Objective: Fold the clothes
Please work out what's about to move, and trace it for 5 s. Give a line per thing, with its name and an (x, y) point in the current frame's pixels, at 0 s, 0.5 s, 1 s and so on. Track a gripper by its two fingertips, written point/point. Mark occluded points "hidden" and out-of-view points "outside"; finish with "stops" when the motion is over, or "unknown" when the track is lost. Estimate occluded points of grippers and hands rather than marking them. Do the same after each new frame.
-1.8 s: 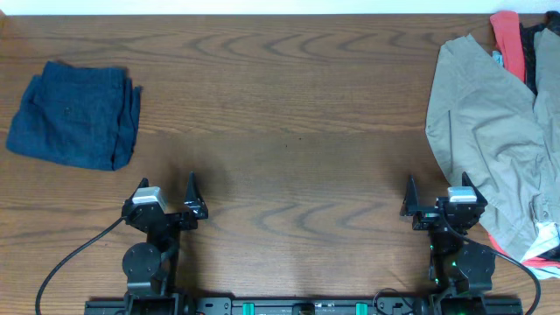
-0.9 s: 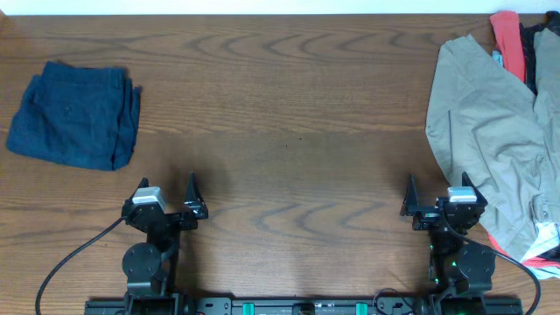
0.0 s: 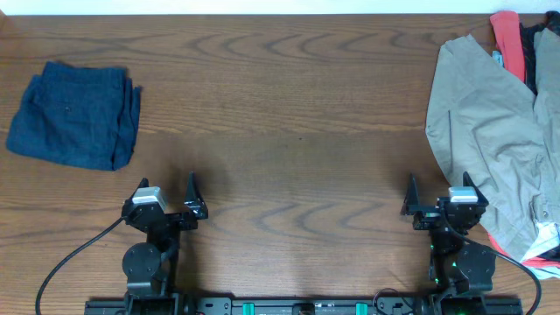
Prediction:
khaki shorts: (506, 138) (506, 138) (506, 138) (506, 138) (506, 138) (506, 138) (508, 136) (492, 117) (467, 101) (422, 103) (419, 100)
robot's left gripper: (149, 180)/(192, 177) (155, 185)/(196, 180) (154, 158)/(196, 151) (161, 141)/(203, 137) (160, 141)/(203, 137) (160, 141)/(203, 137) (160, 140)/(203, 137) (160, 140)/(203, 137) (160, 140)/(203, 136) (160, 139)/(202, 136) (163, 139)/(204, 132)
robot's right gripper: (409, 175)/(459, 173) (422, 169)/(472, 173) (419, 138)/(468, 139) (413, 119)/(457, 120) (412, 119)/(443, 119) (420, 124)/(438, 125) (431, 119)/(431, 119) (454, 14)/(454, 14) outside (327, 7)/(365, 2) (358, 72)/(398, 69)

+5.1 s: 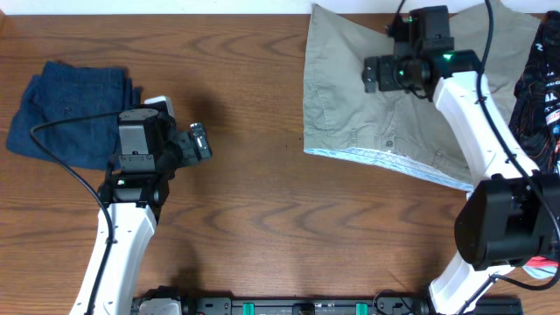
khaki shorts: (418, 100) (418, 100) (418, 100) (418, 100) (418, 100) (418, 100) (418, 100) (418, 100) (406, 105) (378, 117) (367, 121)
robot's left gripper: (165, 138)/(205, 129) (215, 139)/(249, 130) (238, 148)/(272, 142) (237, 153)/(271, 147) (237, 153)/(271, 147) (237, 153)/(271, 147) (237, 153)/(271, 147) (215, 159)/(250, 149) (187, 167)/(220, 151) (187, 167)/(220, 151) (202, 161)/(232, 143)
robot's right gripper: (363, 77)/(404, 75) (378, 95)/(419, 95) (362, 119)/(395, 117) (332, 153)/(357, 139) (351, 147)/(351, 147) (321, 152)/(321, 152) (289, 167)/(302, 157) (297, 153)/(313, 140) (306, 149)/(306, 149) (254, 167)/(263, 156) (303, 131)/(334, 109)

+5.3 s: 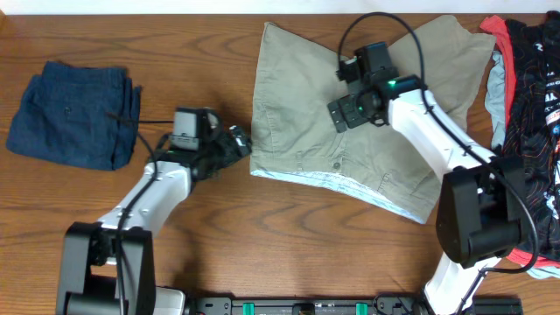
khaki shorts: (367, 121) (335, 124) (303, 127) (284, 127) (276, 125) (276, 125) (276, 127) (273, 140) (268, 159) (263, 179) (261, 187)
robot's left gripper: (224, 156)/(254, 140) (265, 159)/(272, 156) (231, 150)/(232, 150) (160, 124)/(191, 102) (208, 179)/(242, 159) (238, 183)/(266, 168) (249, 173)/(250, 173) (210, 221)/(211, 220) (197, 234)/(198, 234) (189, 242)/(190, 241) (189, 240)/(189, 239)
robot's right gripper: (334, 118)/(370, 104) (356, 121)/(394, 113) (367, 119)/(406, 115) (368, 117)/(407, 115) (397, 114)/(438, 118) (410, 122)/(451, 131) (411, 123)/(449, 133) (412, 124)/(448, 134) (346, 93)/(373, 86) (286, 115)/(309, 103) (257, 131)/(273, 119)

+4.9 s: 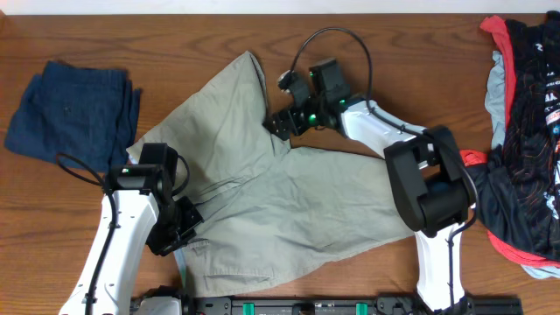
khaki shorts: (261, 187) (260, 188) (259, 188) (259, 188) (259, 188) (260, 187) (274, 178) (285, 171) stops
robot's left gripper: (188, 240)/(189, 240) (188, 239)/(189, 239) (188, 238)/(189, 238) (189, 236)/(190, 236) (189, 235)/(190, 235) (189, 235)/(190, 235) (191, 202)/(192, 201) (192, 179)/(192, 178) (192, 178)/(192, 178) (193, 150)/(194, 150) (200, 164)/(206, 160)
robot's right gripper: (264, 127)/(284, 113) (252, 131)/(252, 131) (271, 101)/(283, 96) (259, 116)/(276, 108) (254, 117)/(266, 110) (267, 108)/(267, 108) (350, 63)/(350, 63) (364, 66)/(388, 61) (349, 75)/(374, 74) (346, 71)/(364, 70) (354, 71)/(354, 71)

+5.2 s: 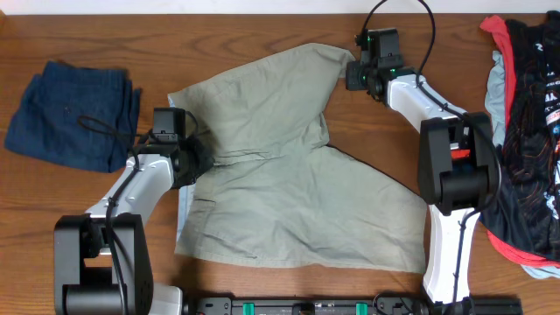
khaki shorts: (285, 171) (284, 171) (283, 171) (278, 175) (274, 174) stops
robot's left gripper: (200, 165)/(208, 159) (201, 157)/(202, 157) (184, 146)/(185, 145) (187, 149)/(187, 149) (176, 145)/(176, 144) stops
robot's right gripper: (354, 73)/(354, 73) (370, 76)/(370, 76) (399, 13)/(411, 13) (380, 67)/(418, 68) (385, 100)/(409, 100) (381, 109)/(402, 108) (381, 70)/(381, 70) (390, 96)/(405, 99) (364, 109)/(385, 107) (364, 102)/(364, 102) (384, 125)/(384, 125)

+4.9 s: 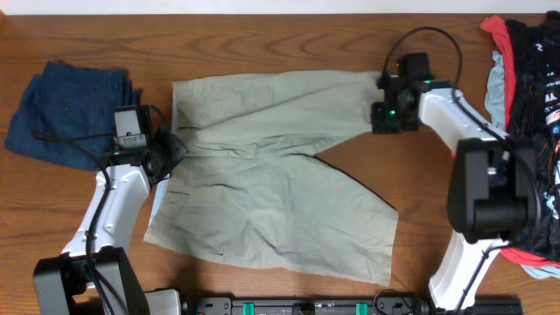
robot's left gripper: (175, 149)/(175, 149) (176, 149)/(176, 148) (176, 149)/(176, 148) (175, 149)/(176, 148) (177, 155)/(177, 154) (175, 149)/(175, 148) (171, 141)/(172, 141) (171, 143)/(172, 143) (171, 144)/(172, 143) (171, 144)/(171, 143) (158, 146)/(159, 145)
robot's right gripper: (378, 125)/(378, 125) (389, 88)/(411, 88) (389, 114)/(412, 115) (375, 132)/(392, 131) (414, 167)/(414, 167) (400, 152)/(416, 155) (396, 96)/(405, 98) (397, 90)/(403, 91) (383, 96)/(388, 98) (383, 105)/(383, 105) (415, 107)/(415, 107)

